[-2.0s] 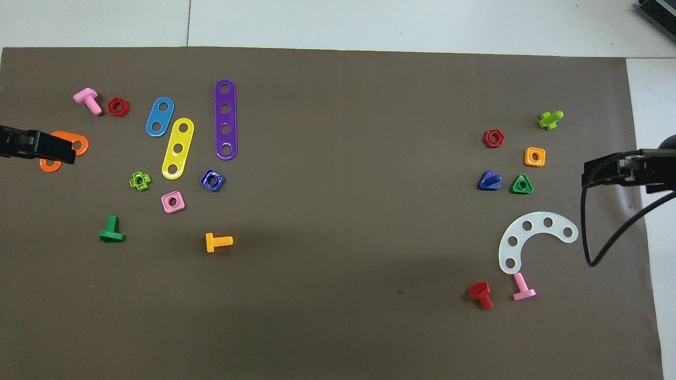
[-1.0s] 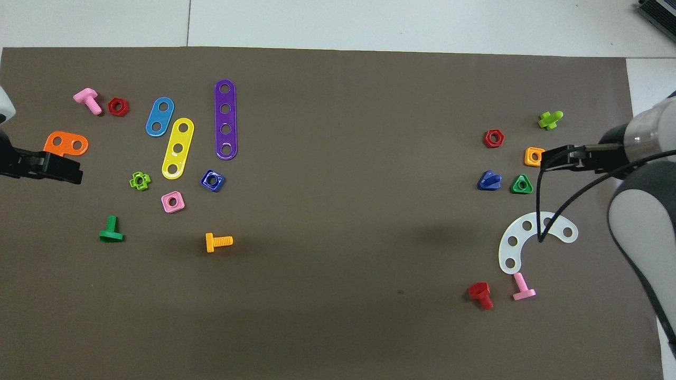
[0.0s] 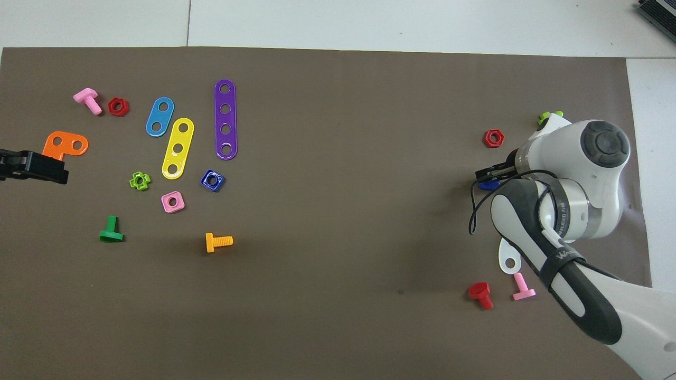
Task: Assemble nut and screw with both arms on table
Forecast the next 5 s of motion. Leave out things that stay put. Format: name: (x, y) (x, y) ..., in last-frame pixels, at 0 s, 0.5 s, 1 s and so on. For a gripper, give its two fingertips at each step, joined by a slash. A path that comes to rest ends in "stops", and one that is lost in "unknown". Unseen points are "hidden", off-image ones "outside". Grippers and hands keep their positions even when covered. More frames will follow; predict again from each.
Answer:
blue triangular-head screw: (489, 182) (489, 182) (489, 181) (490, 180) (491, 174) (461, 160) (406, 161) (357, 182) (332, 189) (328, 184) (328, 184)
robot's left gripper: (59, 176)/(1, 173) (59, 176)/(1, 173) (59, 176)/(1, 173) (59, 176)/(1, 173) (59, 176)/(1, 173) (59, 176)/(1, 173) (59, 176)/(1, 173) (59, 176)/(1, 173) (66, 176)/(7, 172) (82, 172)/(25, 166) (138, 162)/(88, 154)
robot's right gripper: (513, 169)/(482, 176) (503, 175)/(483, 179) (503, 176)/(484, 181) (501, 179)/(485, 182) (497, 179)/(489, 181) (477, 154)/(469, 156) (381, 164)/(373, 165) (340, 178)/(332, 180) (343, 188)/(337, 192) (334, 181)/(328, 186) (349, 167)/(323, 187)

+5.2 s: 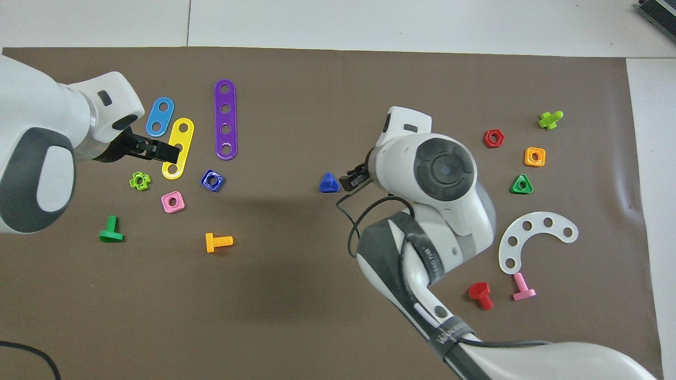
blue square nut: (212, 180) (212, 180) (212, 180) (212, 180) (212, 180) (214, 180) (216, 182) (218, 183) (218, 182) (223, 172) (253, 169)
robot's left gripper: (172, 155)/(127, 146) (204, 157)/(164, 147) (221, 169)/(187, 157) (223, 180)/(192, 167) (227, 186)/(199, 172) (226, 190)/(201, 176) (226, 191)/(202, 178) (223, 190)/(204, 178) (220, 188)/(206, 179) (223, 177)/(206, 171) (258, 172)/(239, 170)
robot's right gripper: (395, 150)/(358, 172) (535, 138)/(487, 149) (646, 175)/(590, 165) (648, 187)/(590, 176) (661, 186)/(601, 177) (669, 185)/(608, 177) (666, 185)/(606, 177) (666, 185)/(605, 177) (666, 186)/(606, 177) (669, 187)/(608, 177) (672, 190)/(612, 180)

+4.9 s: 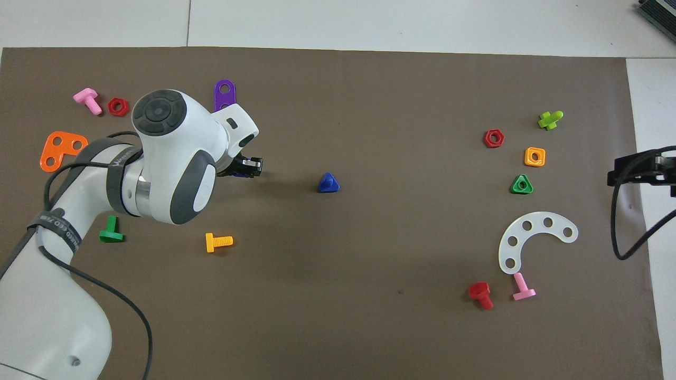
blue square nut: (245, 168) (295, 175) (321, 173) hidden hidden hidden hidden hidden hidden hidden hidden
robot's left gripper: (251, 171)/(232, 169) (298, 178)/(279, 179) (326, 175)/(307, 176) (335, 177)/(316, 178) (338, 180)/(319, 181) (340, 184)/(322, 185) (340, 185)/(321, 186) (339, 185)/(321, 185) (340, 184)/(322, 185) (343, 184)/(321, 185) (348, 184)/(318, 186)

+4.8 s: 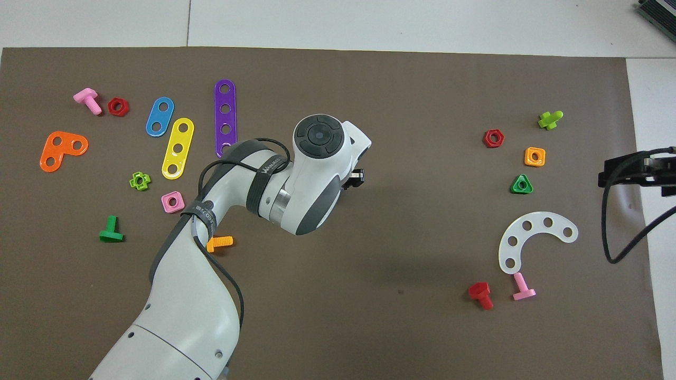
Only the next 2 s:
robot's left gripper: (348, 184)/(319, 185) (339, 179)/(308, 180) (250, 133)/(213, 137) (108, 143)/(68, 143) (59, 170)/(8, 169)

